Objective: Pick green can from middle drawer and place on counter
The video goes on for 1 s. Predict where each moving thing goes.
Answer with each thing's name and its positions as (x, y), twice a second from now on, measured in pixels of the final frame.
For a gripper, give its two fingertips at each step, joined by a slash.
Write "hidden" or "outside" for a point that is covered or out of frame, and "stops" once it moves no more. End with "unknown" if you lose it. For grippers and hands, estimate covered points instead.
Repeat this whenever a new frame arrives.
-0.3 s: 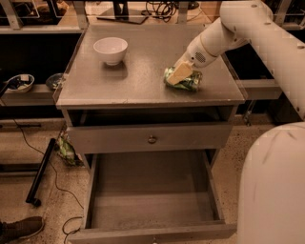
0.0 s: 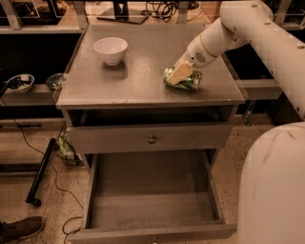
robot gripper: (170, 82)/(172, 70) (170, 84)/(173, 69) (169, 89)/(176, 67)

